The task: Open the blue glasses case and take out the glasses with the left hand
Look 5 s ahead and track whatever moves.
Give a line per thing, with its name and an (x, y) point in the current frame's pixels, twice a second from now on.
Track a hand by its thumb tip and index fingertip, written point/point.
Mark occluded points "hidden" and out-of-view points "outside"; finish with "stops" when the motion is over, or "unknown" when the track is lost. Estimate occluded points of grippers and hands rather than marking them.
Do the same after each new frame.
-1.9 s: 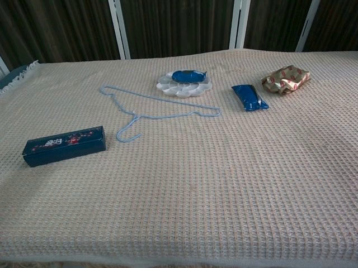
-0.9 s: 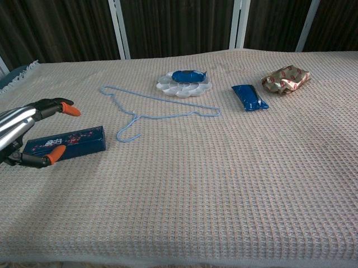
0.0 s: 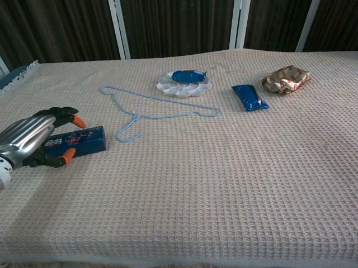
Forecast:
blue glasses case: (65, 146) (65, 146) (64, 147) (63, 145) (64, 139) (65, 141) (65, 147) (66, 171) (66, 187) (65, 191) (65, 191)
left robot hand: (74, 149)/(85, 127) (74, 150)/(84, 134) (73, 147)/(84, 135) (70, 135)/(78, 126) (64, 120)/(72, 100) (39, 137)/(53, 131) (23, 150)/(44, 153) (26, 182)/(52, 181) (35, 183)/(67, 180) (68, 142)/(103, 140) (128, 154)/(156, 153)

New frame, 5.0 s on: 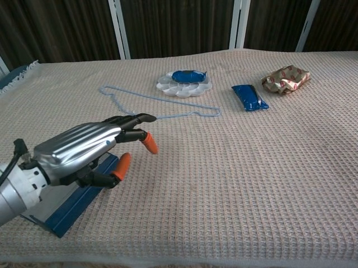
blue glasses case: (65, 191) (65, 191) (49, 191) (28, 191) (8, 195) (2, 204) (4, 215) (4, 220) stops
wire-framed glasses: hidden hidden hidden (40, 189) (31, 191) (16, 195) (8, 201) (6, 204) stops
left robot hand: (128, 154)/(156, 153) (122, 157)/(138, 161) (103, 154)/(112, 161) (73, 148)/(81, 157) (44, 144)/(51, 156) (14, 150)/(19, 165) (0, 164)/(2, 176) (0, 170)/(15, 162) (2, 182)/(31, 157) (7, 192)/(32, 173) (9, 194)/(26, 183)

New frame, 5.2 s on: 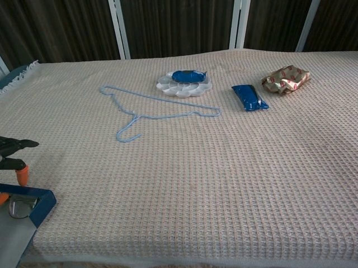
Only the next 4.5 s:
blue glasses case: (4, 219) (4, 216) (13, 207) (53, 193) (85, 166) (93, 149) (95, 135) (92, 116) (88, 117) (88, 117)
wire-framed glasses: (6, 204) (7, 201) (21, 187) (65, 170) (90, 145) (89, 151) (82, 172) (80, 176) stops
left robot hand: (8, 194)/(23, 186) (10, 190)/(22, 184) (23, 177)/(35, 170) (68, 160)/(78, 154) (93, 136)/(100, 129) (98, 121)/(104, 114) (97, 108)/(103, 101) (86, 95)/(91, 77) (67, 104)/(74, 68) (54, 108)/(63, 68)

